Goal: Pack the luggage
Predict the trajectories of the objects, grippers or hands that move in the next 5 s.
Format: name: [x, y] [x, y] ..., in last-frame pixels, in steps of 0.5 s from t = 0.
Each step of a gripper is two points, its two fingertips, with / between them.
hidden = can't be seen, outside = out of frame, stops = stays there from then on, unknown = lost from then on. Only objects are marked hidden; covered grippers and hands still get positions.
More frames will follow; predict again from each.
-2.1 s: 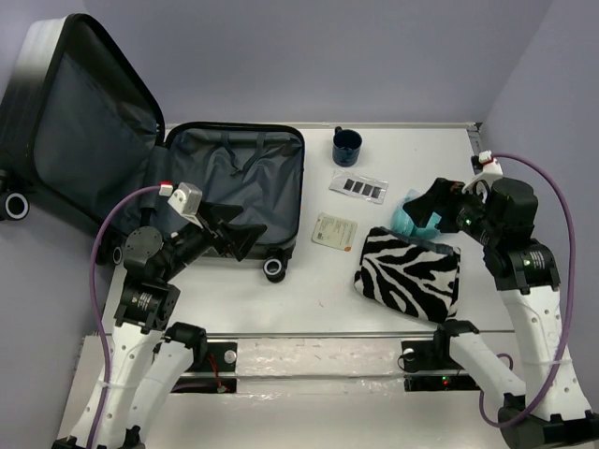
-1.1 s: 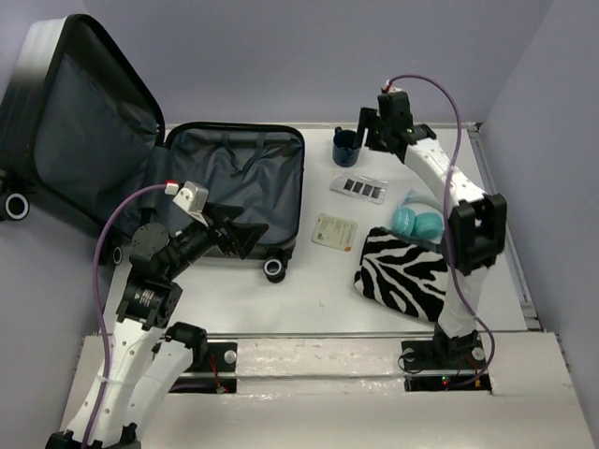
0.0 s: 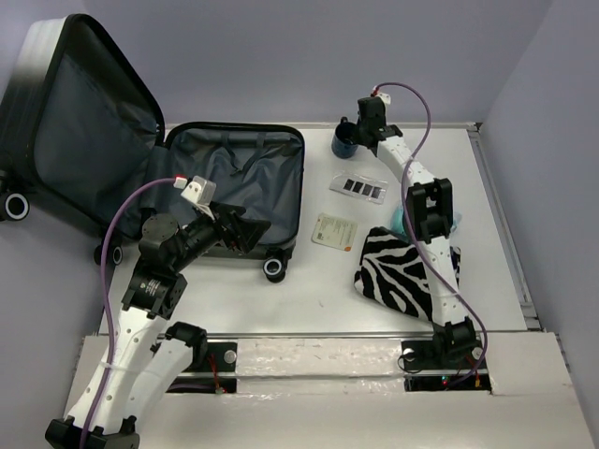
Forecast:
dark blue mug: [345, 139] [295, 123] [223, 183] [233, 182] stops
robot's left gripper: [246, 208]/[269, 221] [229, 206]/[257, 214] [212, 206]/[242, 209] [200, 206]/[231, 205] [224, 204]/[252, 206] [229, 206]/[256, 211] [228, 212]/[255, 219] stops
robot's right gripper: [361, 136]/[362, 137] [311, 119]/[312, 119] [236, 169]/[237, 169] [230, 175]/[253, 161] [337, 152]/[349, 150] [332, 221]/[359, 215] [313, 230]/[331, 222] [317, 236]/[344, 226] [317, 235]/[344, 225] [314, 236]/[340, 225] [308, 243]/[334, 232]

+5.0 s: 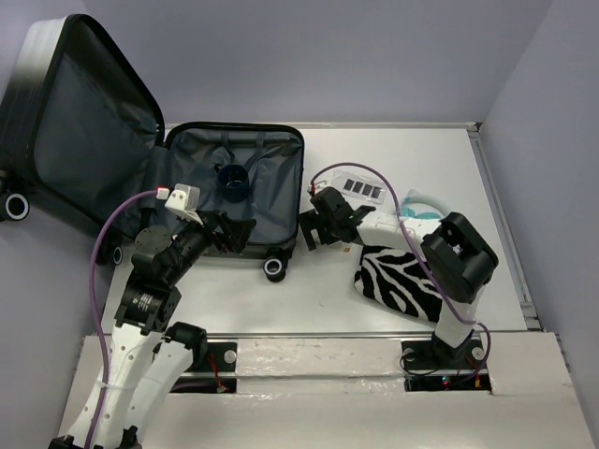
flat cream sachet: [334, 232] [337, 231] [343, 231] [344, 227] [346, 227] [348, 228] [343, 230] [338, 231] stops
robot's left gripper: [227, 212]/[255, 219] [228, 212]/[255, 219] [228, 212]/[255, 219] [227, 212]/[255, 219] [227, 212]/[255, 219] [239, 215]/[260, 222] [274, 236]/[291, 241] [288, 242]/[307, 246] [315, 252]/[336, 253] [319, 246]/[339, 245] [319, 243]/[338, 239]
robot's right gripper: [308, 243]/[334, 232] [321, 234]/[345, 226] [331, 237]/[357, 227] [326, 226]/[348, 214] [329, 220]/[330, 219] [338, 223]/[338, 223] [335, 209]/[335, 209] [338, 201]/[338, 201] [350, 210]/[366, 211] [347, 221]/[362, 222] [344, 219]/[360, 220]

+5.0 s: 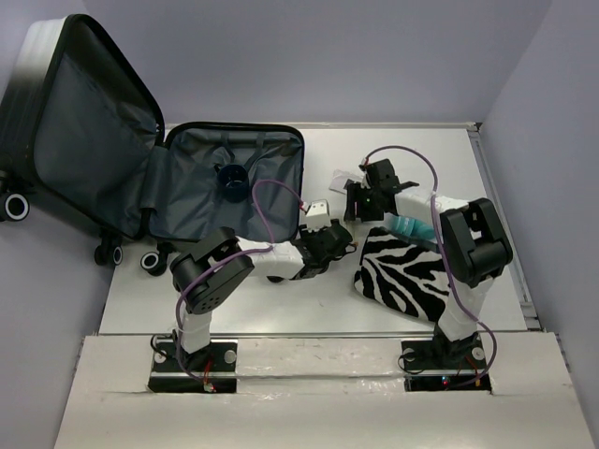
flat cream sachet: [338, 231] [338, 232] [338, 233] [337, 237] [335, 238] [305, 191] [222, 175] [219, 200] [216, 224] stops
white packet with black rectangles: [358, 187] [358, 187] [358, 187] [358, 187] [358, 187] [358, 187] [358, 187] [358, 187] [358, 187] [359, 190] [335, 180]
robot's left gripper: [319, 243]/[338, 239] [318, 241]/[335, 238] [317, 237]/[331, 233] [320, 232]/[320, 232] [319, 236]/[319, 236] [301, 195]/[301, 195] [198, 169]/[198, 169] [190, 176]/[214, 157] [188, 189]/[219, 183] [189, 198]/[221, 193] [188, 201]/[220, 196]
robot's right gripper: [344, 219]/[360, 220] [341, 215]/[357, 216] [341, 223]/[349, 223] [342, 230]/[346, 230] [349, 223]/[365, 225] [364, 199]/[384, 200] [351, 198]/[370, 193] [338, 205]/[351, 196] [334, 190]/[345, 180] [336, 181]/[336, 181] [341, 149]/[341, 149]

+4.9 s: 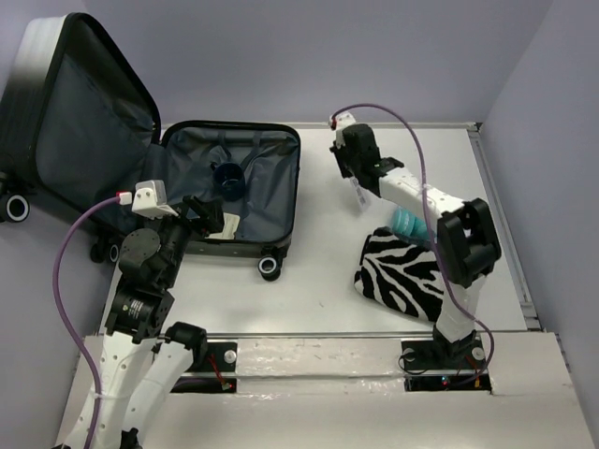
white packet with black rectangles: [356, 184] [251, 162] [174, 199] [160, 210] stops
teal cat-ear headphones: [423, 216] [423, 216] [423, 216] [423, 216] [423, 215] [396, 184] [325, 152] [267, 174] [232, 188] stops
folded zebra-print towel: [409, 274] [409, 274] [409, 274] [409, 274] [409, 274] [409, 274] [409, 274] [409, 274] [404, 268] [386, 247] [367, 225]
robot's left gripper: [188, 201]/[220, 196] [187, 201]/[219, 196] [185, 203]/[218, 199] [191, 206]/[223, 206] [191, 207]/[223, 208] [191, 208]/[224, 209] [191, 207]/[223, 208] [192, 207]/[224, 208] [211, 207]/[241, 213] [259, 228]/[281, 236] [286, 240]/[310, 246]
robot's right gripper: [344, 162]/[344, 162] [256, 130]/[256, 130] [294, 192]/[318, 184] [436, 209]/[462, 224] [449, 221]/[460, 228] [445, 202]/[448, 204] [335, 146]/[339, 147] [276, 181]/[302, 179] [394, 252]/[412, 262] [346, 211]/[359, 217] [382, 212]/[408, 224]

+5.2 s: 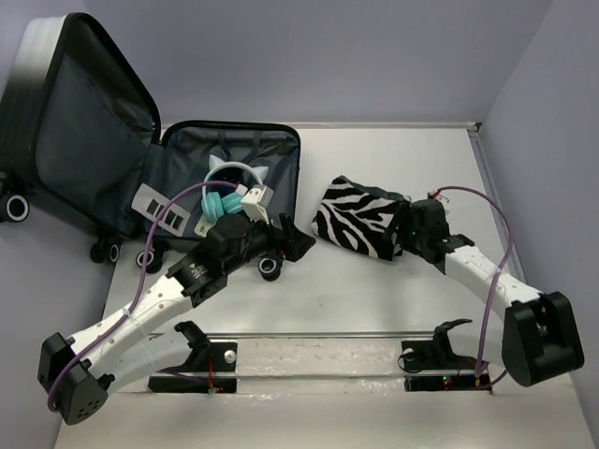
folded zebra-print towel: [361, 218] [359, 211] [405, 214] [390, 232] [386, 234] [379, 216] [315, 184] [236, 182] [237, 189] [238, 195] [240, 195]
robot's left gripper: [289, 233]/[313, 239] [294, 238]/[321, 242] [324, 207]/[355, 213] [347, 198]/[373, 206] [360, 208]/[371, 212] [370, 213]/[371, 214] [294, 124]/[295, 124] [123, 171]/[158, 147] [75, 247]/[105, 213] [57, 241]/[77, 216] [80, 207]/[80, 207]
robot's right gripper: [386, 232]/[412, 244] [391, 230]/[392, 231] [422, 236]/[424, 238] [404, 251]/[406, 253] [402, 252]/[404, 254] [403, 244]/[405, 246] [349, 173]/[351, 174] [256, 194]/[276, 193] [277, 179]/[301, 172] [284, 198]/[308, 189] [293, 205]/[294, 205]

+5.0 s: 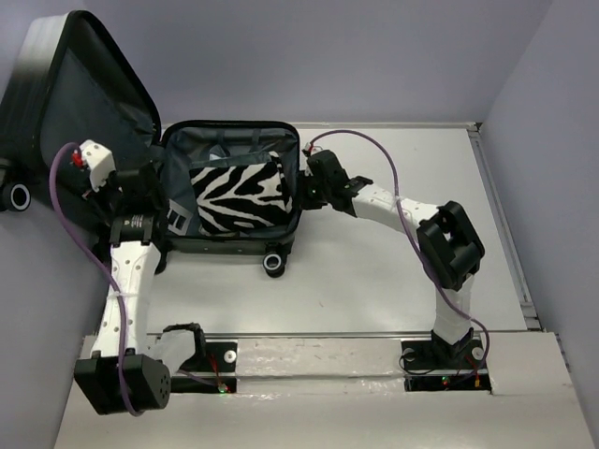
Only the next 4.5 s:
black astronaut-print suitcase: [140, 152] [144, 160] [144, 160] [144, 160] [144, 160] [144, 161] [144, 161] [157, 158] [215, 167] [265, 188]
robot's left gripper: [85, 205]/[85, 205] [190, 196]/[190, 196] [105, 218]/[127, 200] [232, 131]/[264, 126] [151, 181]/[181, 155] [99, 241]/[122, 208] [66, 241]/[88, 208] [77, 208]/[78, 207] [208, 197]/[209, 197] [269, 122]/[314, 119]
robot's right gripper: [294, 204]/[294, 204] [300, 205]/[302, 205] [301, 206]/[303, 205] [301, 206]/[303, 205] [301, 206]/[303, 205] [301, 206]/[303, 206] [300, 206]/[303, 206] [300, 206]/[303, 206] [301, 207]/[304, 206] [350, 217]/[359, 217]

